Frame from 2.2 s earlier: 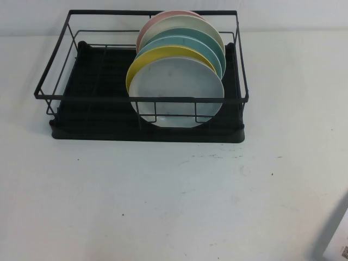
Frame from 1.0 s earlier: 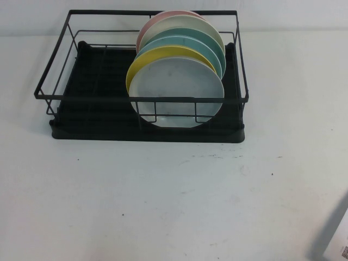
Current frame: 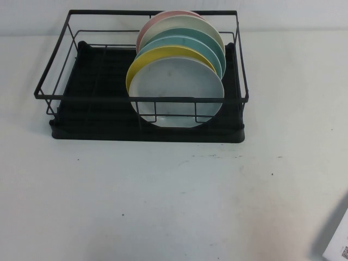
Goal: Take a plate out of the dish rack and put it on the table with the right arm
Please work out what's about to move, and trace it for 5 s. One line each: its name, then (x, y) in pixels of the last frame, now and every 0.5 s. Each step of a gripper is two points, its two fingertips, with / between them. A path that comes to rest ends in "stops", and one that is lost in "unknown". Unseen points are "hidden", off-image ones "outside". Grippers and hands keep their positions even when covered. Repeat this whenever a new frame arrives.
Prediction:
grey plate: (177, 92) (177, 92) (177, 92) (177, 92) (176, 92) (175, 92) (174, 91) (172, 92) (170, 84) (168, 31) (181, 92)
robot's right gripper: outside (312, 140)/(312, 140) (218, 118)/(218, 118) (202, 95)/(214, 80) (198, 77)/(209, 63) (198, 80)/(208, 68) (198, 79)/(208, 66) (198, 82)/(206, 71) (204, 73)/(206, 71) (214, 17)/(216, 14) (238, 78)/(240, 77)

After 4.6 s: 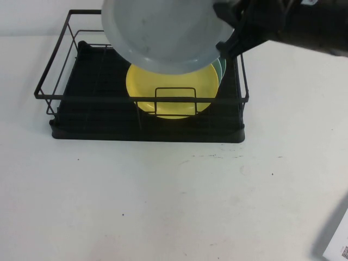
grey plate: (167, 18) (185, 110) (185, 194) (176, 180) stops
robot's right gripper: (219, 5)/(222, 3) (239, 115)/(242, 115) (229, 196)/(231, 196) (217, 185)/(219, 186) (217, 179)/(226, 181) (226, 161)/(230, 161) (277, 202)/(277, 202) (308, 189)/(308, 189) outside outside outside

